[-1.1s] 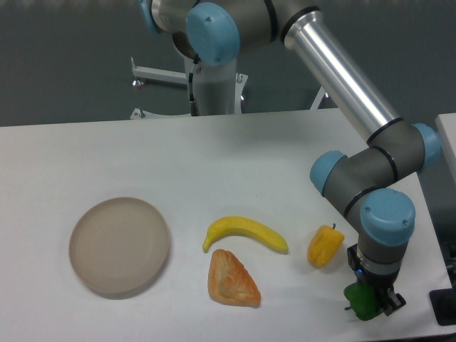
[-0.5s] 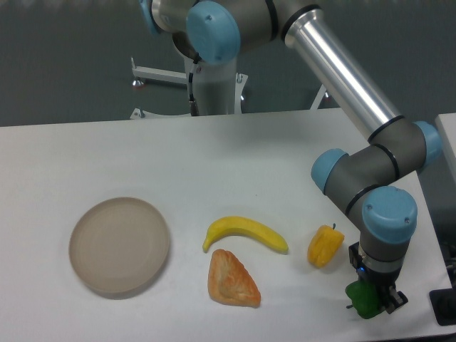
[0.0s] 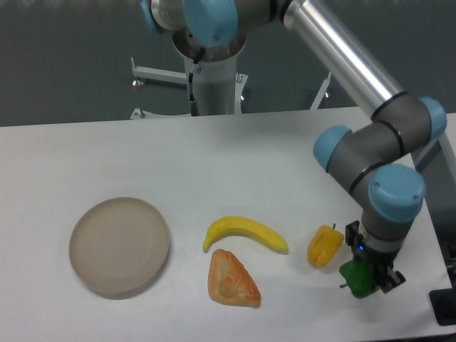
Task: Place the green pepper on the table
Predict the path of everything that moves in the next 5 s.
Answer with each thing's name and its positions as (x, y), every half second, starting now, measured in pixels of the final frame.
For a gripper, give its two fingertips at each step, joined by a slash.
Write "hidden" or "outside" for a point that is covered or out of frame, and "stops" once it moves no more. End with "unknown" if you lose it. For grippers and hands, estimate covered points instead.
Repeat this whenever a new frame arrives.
green pepper: (358, 279) (349, 233) (340, 188) (328, 175) (315, 174) (306, 179) (301, 181) (298, 182) stops
gripper: (374, 282)/(362, 266) (357, 235)/(345, 219) (352, 187)/(343, 173) (332, 176)/(322, 163) (324, 178)/(313, 165) (316, 185)/(304, 173) (311, 185)/(299, 173) (308, 186)/(295, 175) stops

